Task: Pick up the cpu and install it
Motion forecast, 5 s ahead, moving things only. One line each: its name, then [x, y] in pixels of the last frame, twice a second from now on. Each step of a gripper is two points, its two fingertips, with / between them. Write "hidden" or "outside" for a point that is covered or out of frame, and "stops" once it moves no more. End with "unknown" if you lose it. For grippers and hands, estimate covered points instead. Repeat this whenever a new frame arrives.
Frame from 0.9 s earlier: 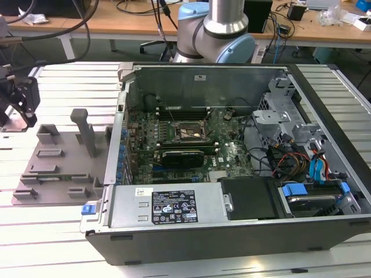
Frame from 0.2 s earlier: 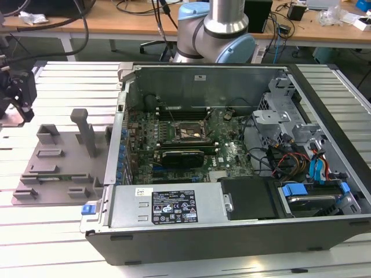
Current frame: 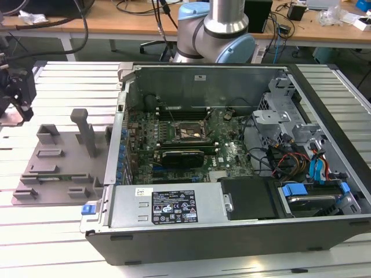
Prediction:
silver square CPU: [10, 116] [9, 114] [7, 111] [4, 107] [3, 103] [2, 99] [1, 95] [0, 91] hidden hidden hidden
gripper: [30, 121]/[5, 121] [29, 119]/[3, 119] [26, 115]/[0, 115] [24, 112]/outside [23, 109]/outside [21, 107]/outside [18, 103]/outside [16, 98]/outside [13, 94]/outside [10, 90]/outside [7, 84]/outside

